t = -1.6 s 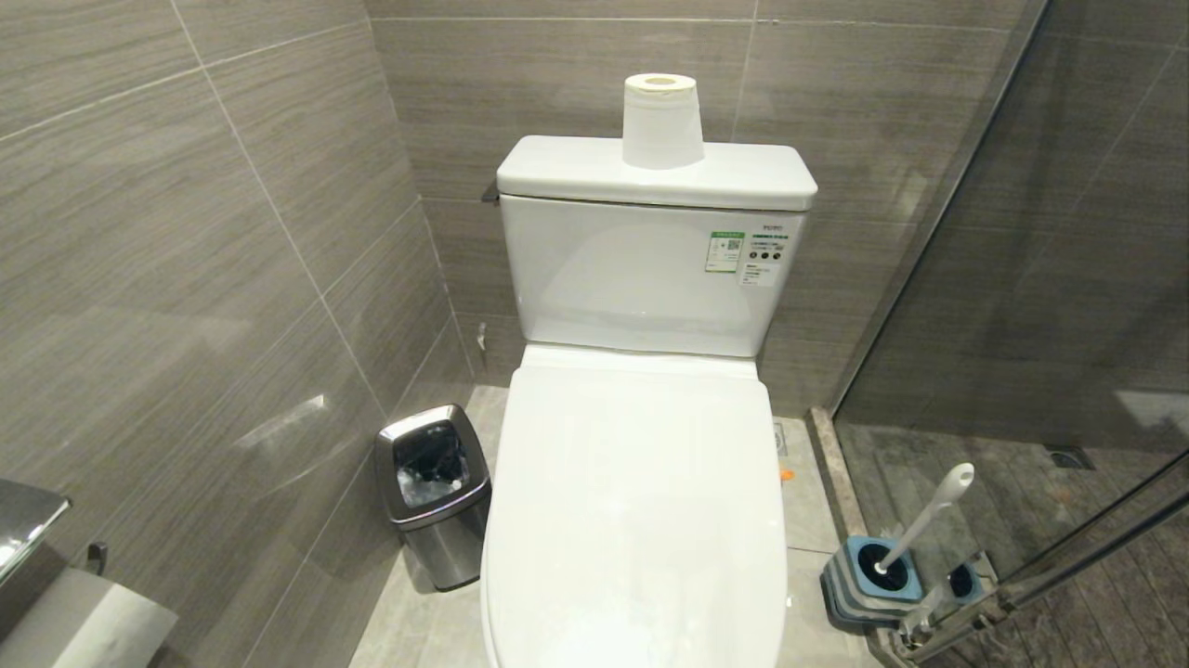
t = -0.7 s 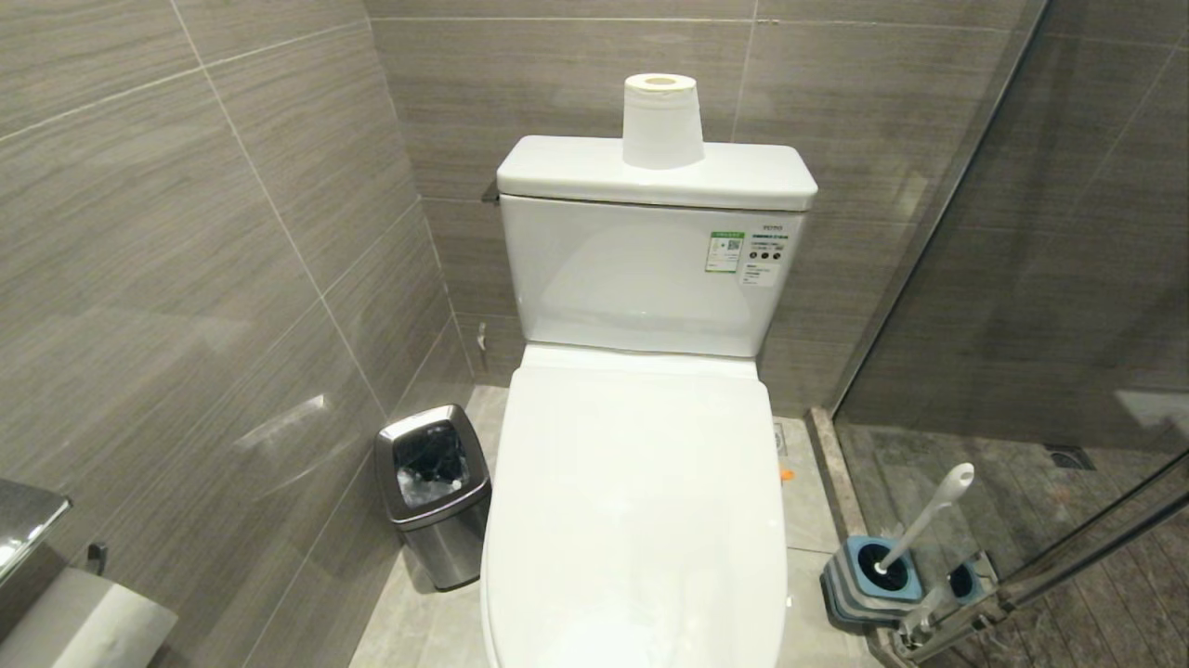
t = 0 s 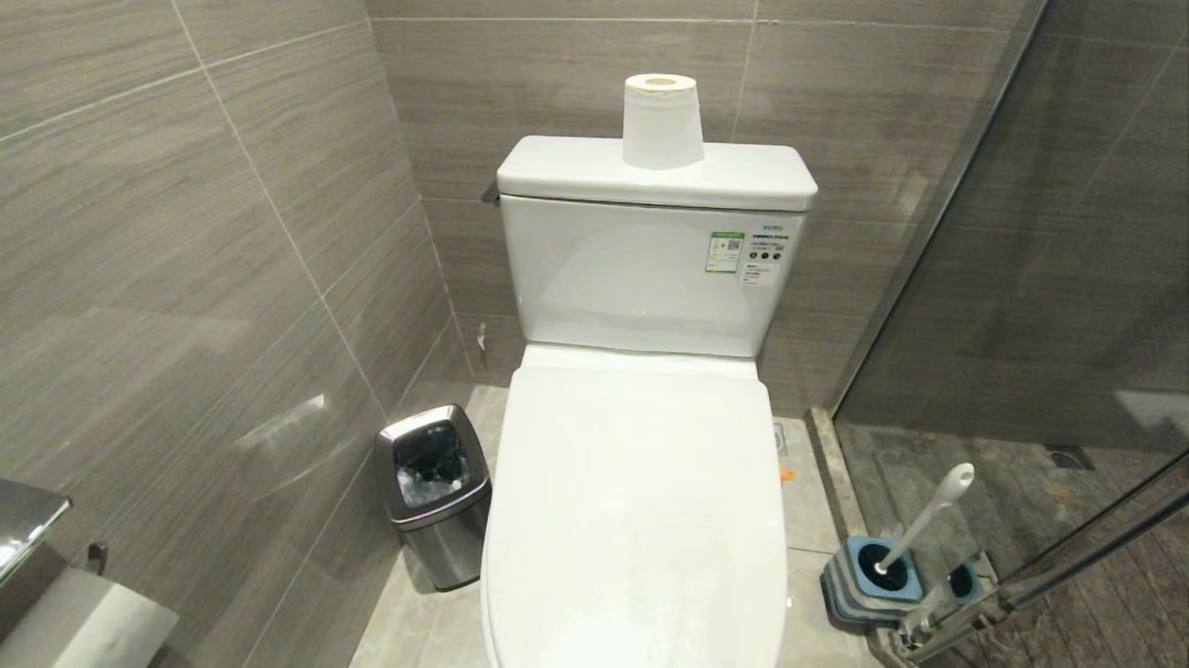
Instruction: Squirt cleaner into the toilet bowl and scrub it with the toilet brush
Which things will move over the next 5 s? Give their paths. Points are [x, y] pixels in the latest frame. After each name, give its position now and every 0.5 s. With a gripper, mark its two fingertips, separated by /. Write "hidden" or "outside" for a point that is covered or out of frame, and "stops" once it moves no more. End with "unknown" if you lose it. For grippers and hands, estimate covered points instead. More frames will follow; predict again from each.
robot's left gripper: outside outside [161, 552]/[164, 554] [290, 542]/[292, 543] [361, 581]/[362, 582] [409, 579]/[410, 579] [370, 559]/[372, 560] [390, 553]/[392, 553] [421, 562]/[422, 562] [426, 531]/[427, 530] [423, 542]/[424, 541]

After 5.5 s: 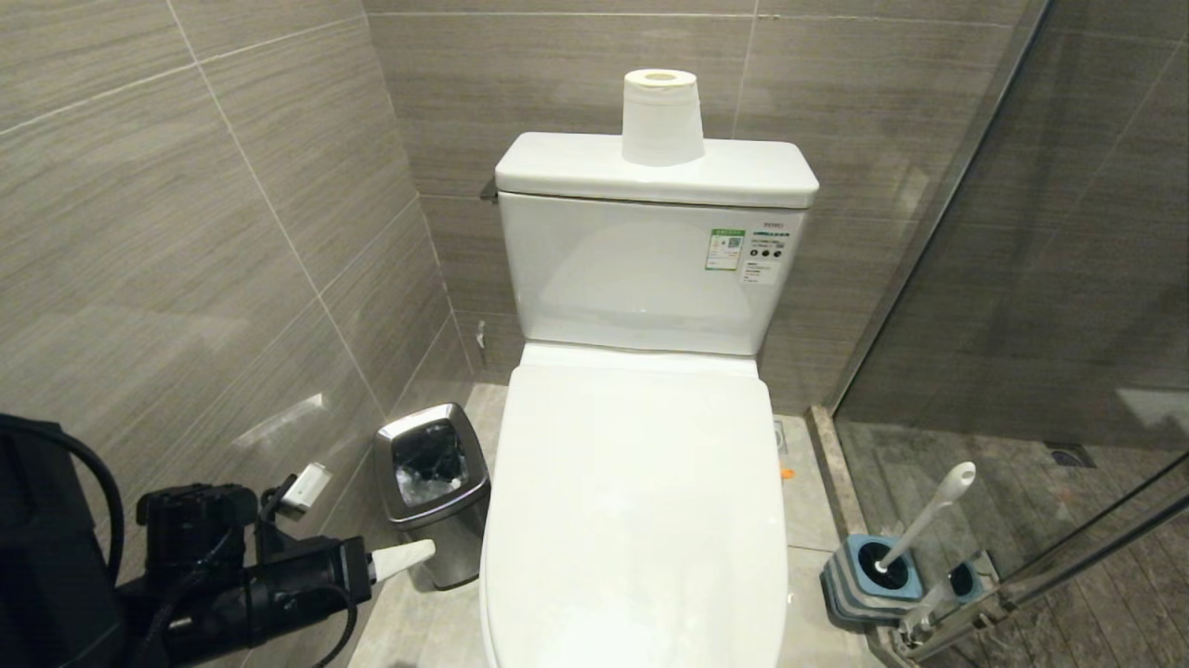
robot's left gripper: [428, 548]/[429, 548] [423, 556]/[424, 556] [433, 571]/[452, 565] [421, 580]/[452, 560] [422, 589]/[457, 567] [437, 618]/[465, 612] [446, 608]/[484, 603] [463, 608]/[505, 607] [471, 611]/[514, 613] [480, 607]/[525, 613] [486, 615]/[534, 630]

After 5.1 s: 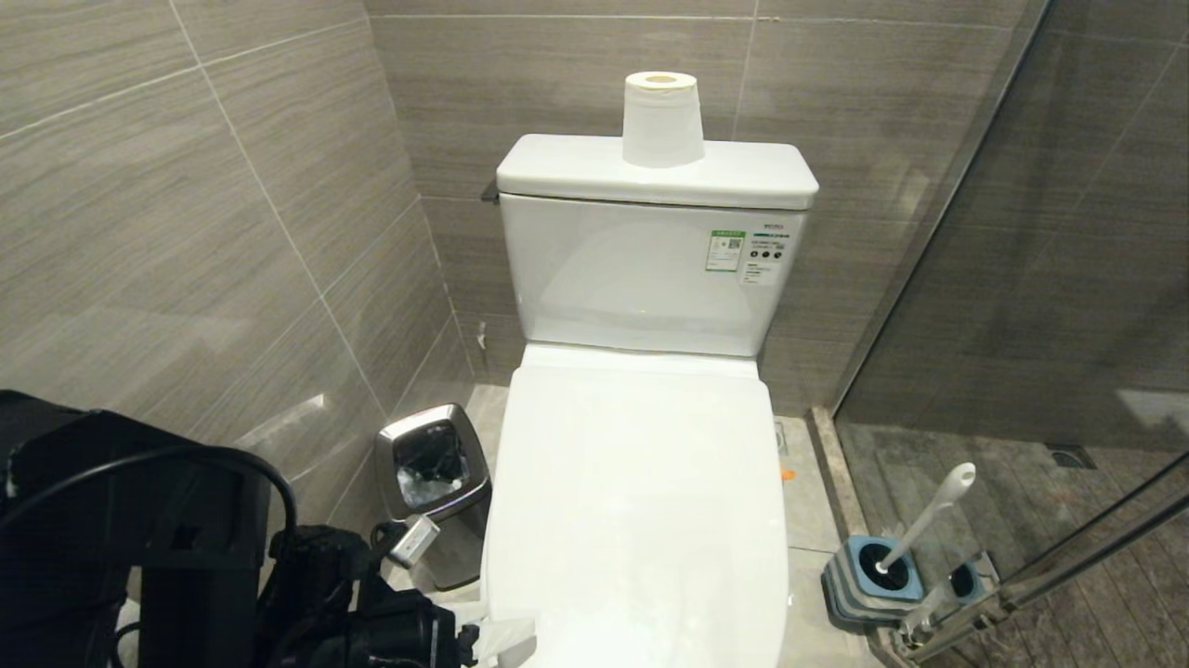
robot's left gripper: [482, 621]/[531, 638] [447, 644]/[499, 666] [445, 596]/[494, 608] [452, 600]/[494, 594] [457, 614]/[496, 592] [460, 617]/[508, 610] [452, 606]/[505, 610] [448, 614]/[497, 612] [442, 610]/[491, 606] [435, 599]/[481, 593] [431, 607]/[481, 599]

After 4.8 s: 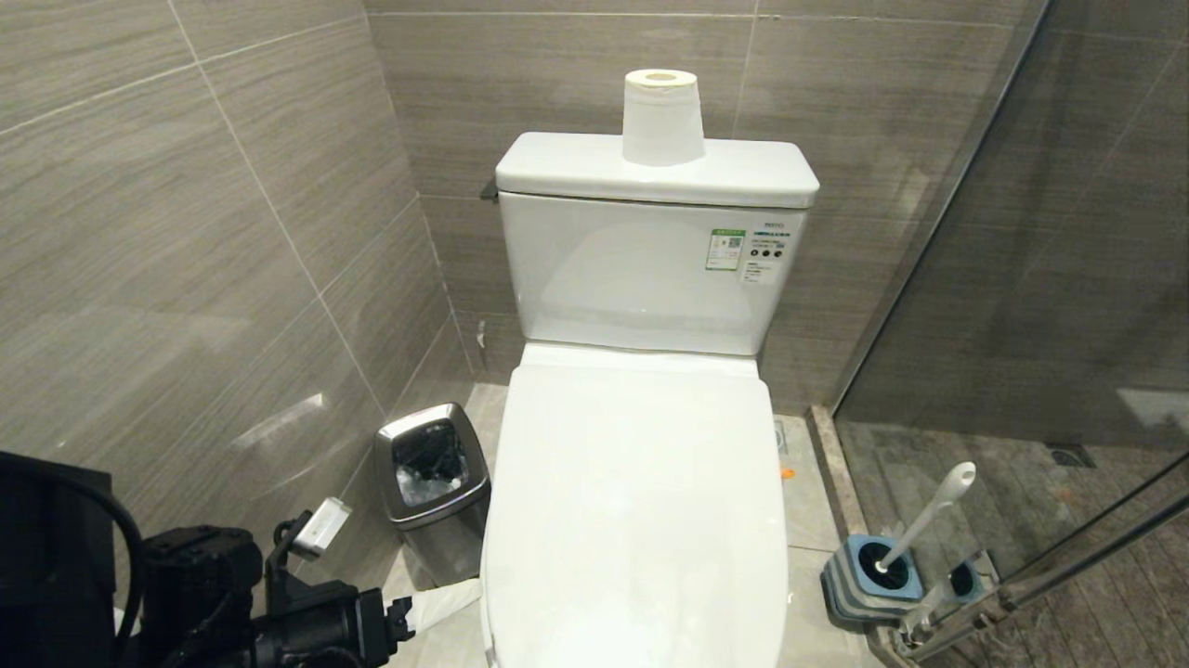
robot's left gripper: [432, 601]/[479, 593] [441, 606]/[493, 602] [459, 582]/[507, 567] [460, 587]/[513, 589] [454, 626]/[505, 634] [468, 640]/[513, 636] [491, 628]/[536, 627] [485, 623]/[529, 621] [474, 632]/[519, 635] [479, 636]/[525, 645] [479, 638]/[526, 656]

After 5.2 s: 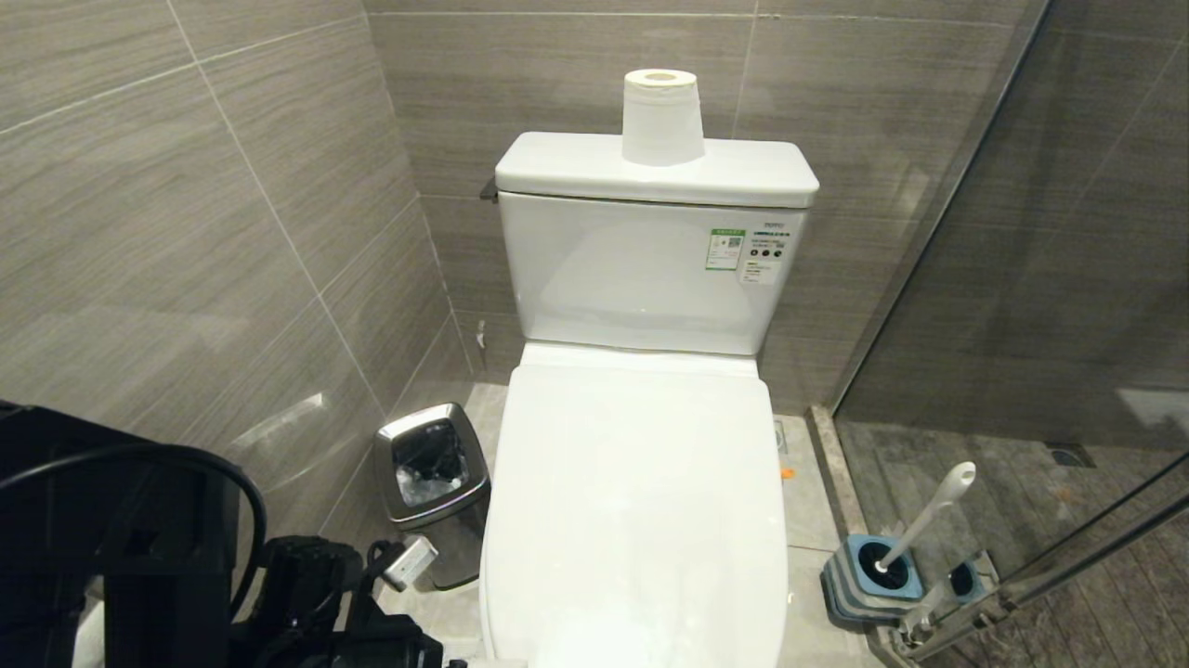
robot's left gripper: [478, 643]/[524, 666] [483, 648]/outside [493, 638]/[541, 666] [492, 648]/outside [496, 650]/outside [495, 645]/outside [475, 639]/outside [472, 659]/outside [462, 655]/outside [481, 631]/[534, 631] [477, 608]/[533, 607]

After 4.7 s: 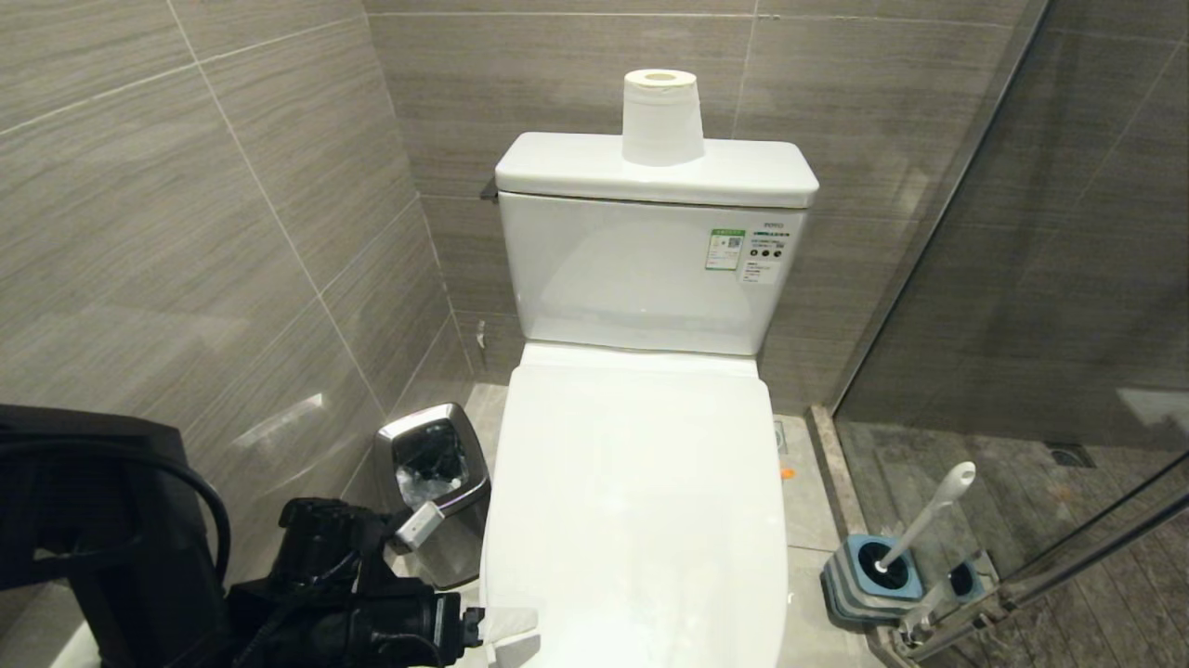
robot's left gripper: [479, 618]/[534, 618] [477, 612]/[534, 614] [483, 627]/[540, 643] [490, 633]/[548, 655] [503, 635]/[563, 654] [510, 631]/[569, 646] [528, 590]/[578, 588] [519, 572]/[567, 566] [504, 562]/[550, 556] [537, 572]/[581, 565] [541, 566]/[585, 562]

